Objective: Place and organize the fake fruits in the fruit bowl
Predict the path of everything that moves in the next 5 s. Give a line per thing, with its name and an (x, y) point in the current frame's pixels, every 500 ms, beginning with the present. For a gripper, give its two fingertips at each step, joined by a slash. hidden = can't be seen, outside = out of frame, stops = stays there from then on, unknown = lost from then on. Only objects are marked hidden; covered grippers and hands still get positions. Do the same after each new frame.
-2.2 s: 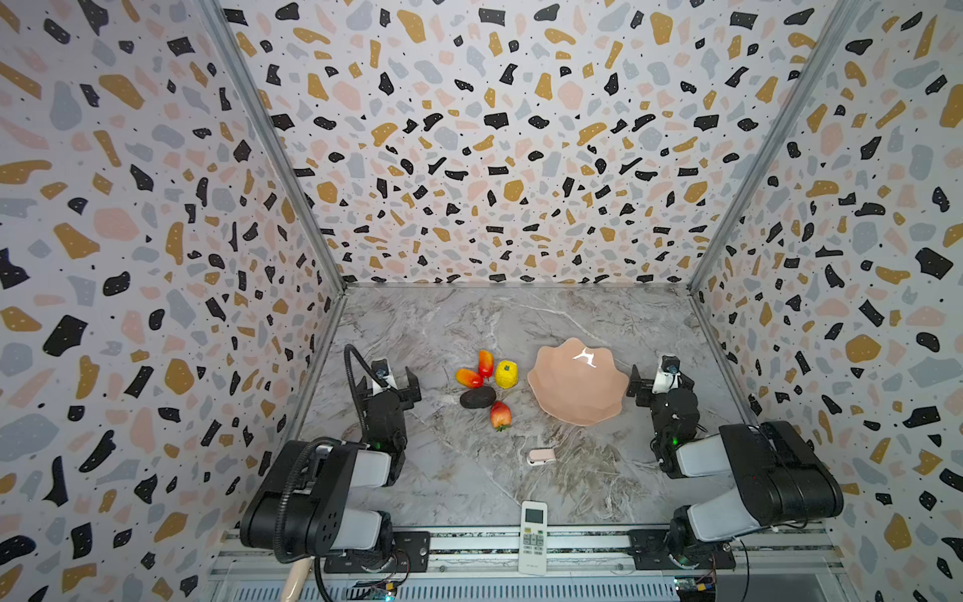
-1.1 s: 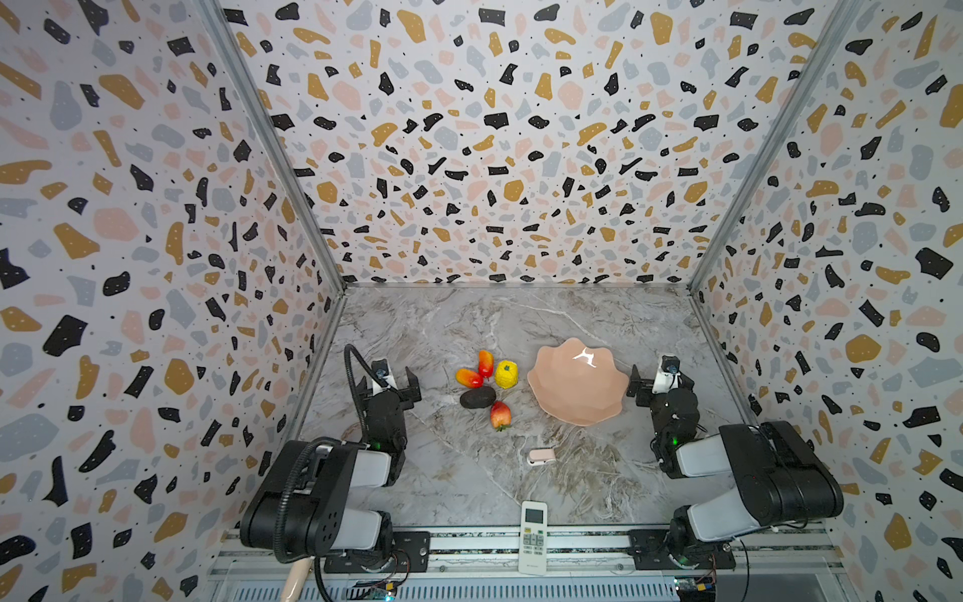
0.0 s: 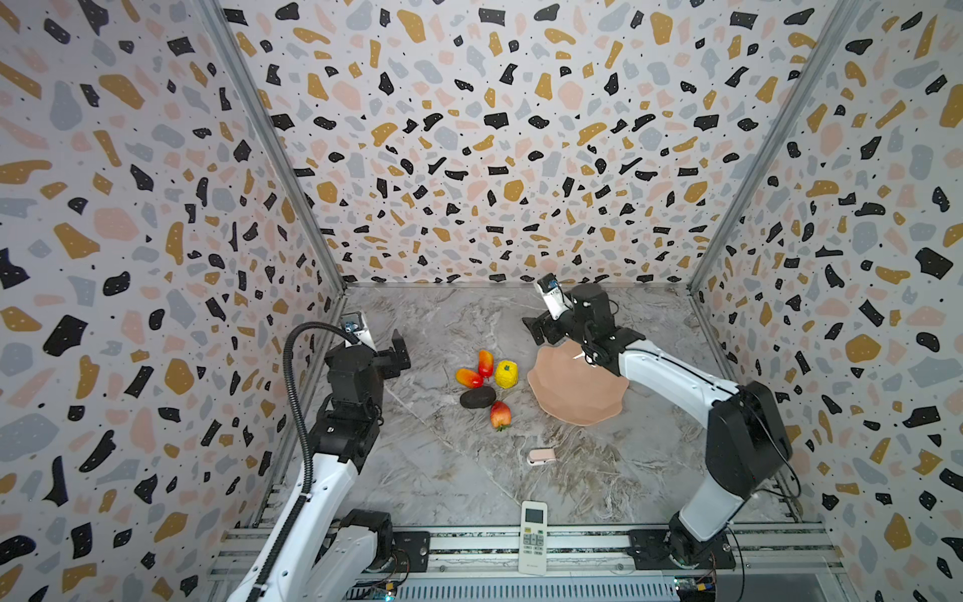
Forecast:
dark avocado: (479, 397) (479, 397) (479, 397) (479, 397) (479, 397) (477, 386) (474, 372) (558, 352) (572, 372) (576, 384) (576, 384)
left gripper: (354, 339)/(396, 331) (372, 353)/(408, 349) (381, 357)/(416, 354) (382, 358)/(417, 355) (382, 358)/(417, 355) (382, 358)/(417, 355) (382, 358)/(417, 355) (384, 358)/(419, 355) (390, 360)/(423, 358) stops
right gripper: (524, 319)/(539, 343) (486, 352)/(500, 368) (472, 389)/(485, 401) (473, 390)/(486, 403) (471, 391)/(483, 406) (470, 380)/(480, 397) (468, 366)/(477, 384) (548, 349)/(565, 367) (560, 367)/(575, 387) (561, 378)/(577, 399) (532, 356)/(548, 376)

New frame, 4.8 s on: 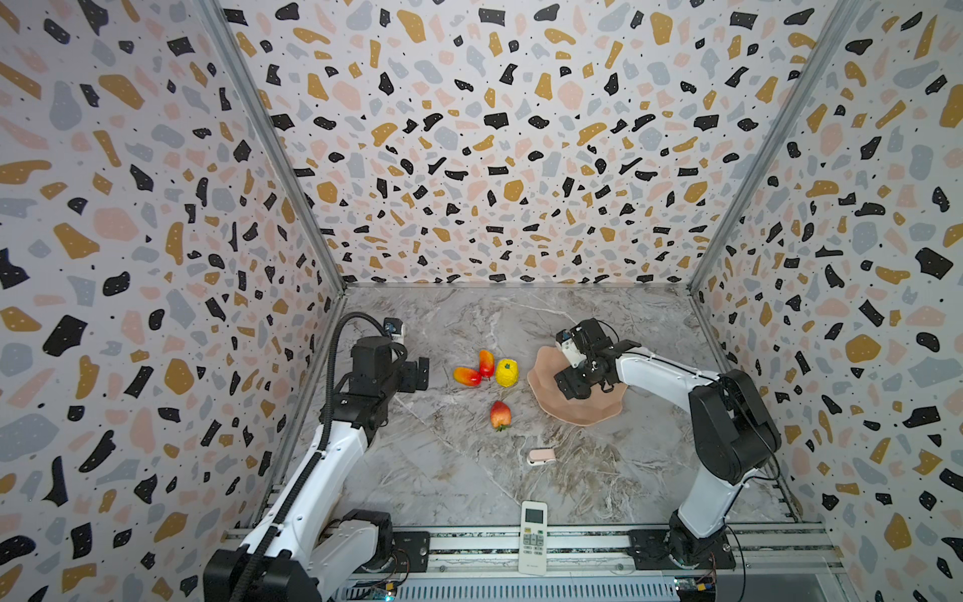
yellow lemon: (506, 373) (506, 373) hidden hidden hidden hidden hidden hidden (558, 384) stops
right gripper: (555, 378)/(573, 399) (511, 348)/(526, 367) (494, 366)/(510, 383) (493, 365)/(510, 381) (526, 351)/(543, 368) (546, 381)/(562, 397) (541, 382)/(558, 399) (539, 380)/(556, 399) (505, 358)/(522, 376) (471, 354)/(484, 370) (474, 355)/(487, 372)

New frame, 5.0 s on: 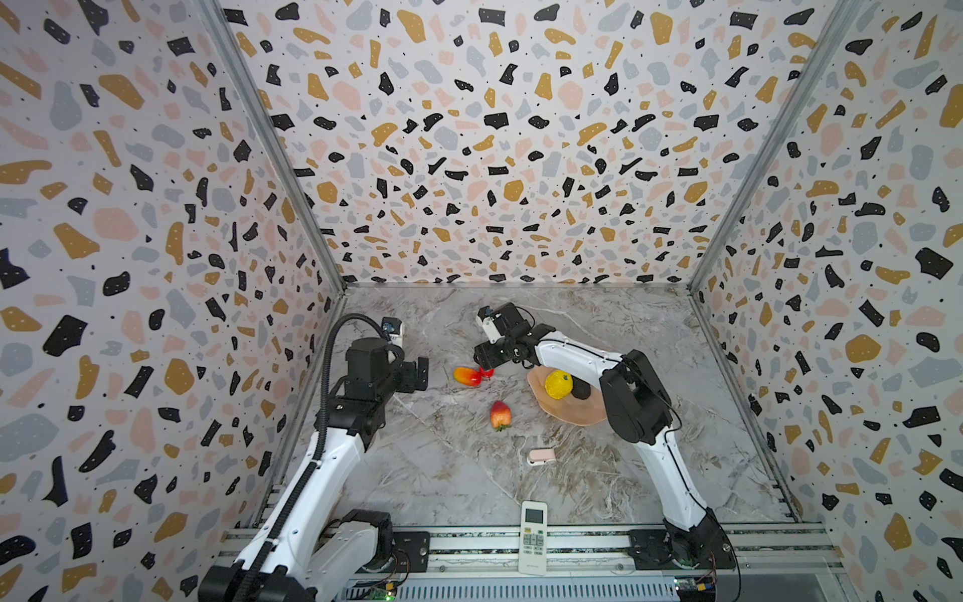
red-orange mango: (486, 363) (486, 363) (487, 364) hidden (506, 340) hidden (597, 373) (595, 376) (593, 378) hidden hidden
right gripper: (474, 355)/(487, 372) (476, 357)/(487, 373) (477, 358)/(488, 373) (480, 360)/(490, 374) (505, 342)/(516, 359) (586, 352)/(592, 370) (588, 361)/(594, 379) (581, 359)/(590, 379) (522, 343)/(537, 363) (486, 360)/(501, 377) (460, 372)/(474, 388)

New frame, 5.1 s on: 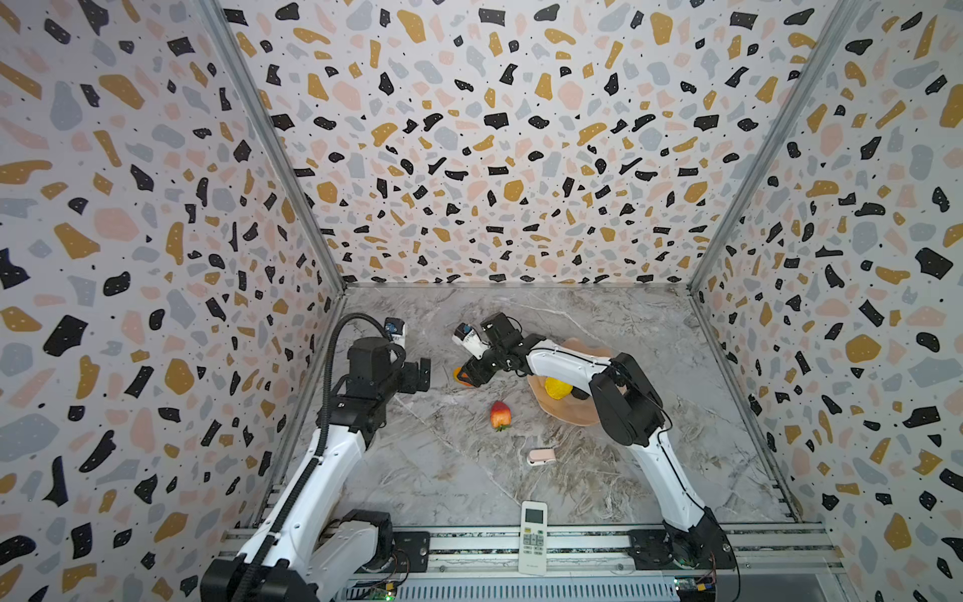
red-orange mango: (468, 376) (468, 376) (478, 370) (530, 351) (579, 382) (579, 400) stops
right gripper: (460, 372)/(474, 388) (458, 375)/(472, 388) (470, 371)/(484, 383) (522, 353)/(537, 367) (569, 379)/(581, 399) (567, 394)/(582, 412) (564, 394)/(578, 413) (529, 398)/(548, 417) (484, 405)/(505, 423) (467, 416)/(485, 434) (478, 420)/(496, 438)

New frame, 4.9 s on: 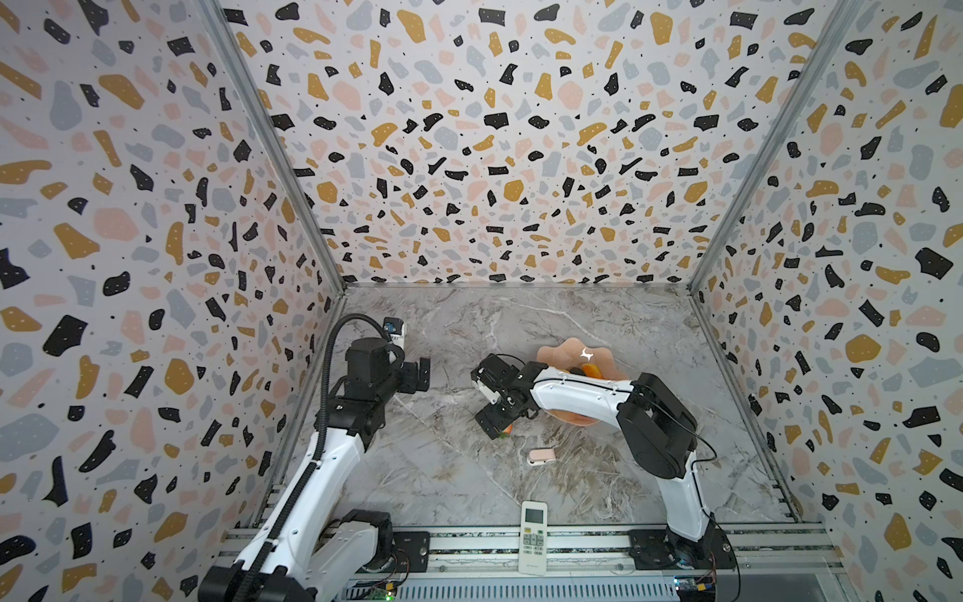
red strawberry: (501, 420) (504, 423) (506, 424) (515, 400) (580, 379) (605, 383) (605, 388) stops
left gripper: (391, 360)/(426, 358) (391, 360)/(426, 358) (391, 360)/(426, 358) (391, 360)/(426, 358) (391, 360)/(426, 358) (391, 360)/(426, 358) (391, 360)/(426, 358) (391, 360)/(426, 358) (387, 362)/(423, 359) (376, 368)/(415, 363) (365, 374)/(408, 366)
right gripper: (477, 420)/(495, 438) (482, 419)/(499, 436) (486, 417)/(501, 434) (500, 393)/(517, 411) (562, 371)/(576, 388) (587, 374)/(601, 391) (589, 377)/(603, 393) (582, 377)/(596, 396) (579, 375)/(597, 394) (600, 373)/(630, 387) (621, 371)/(663, 379)

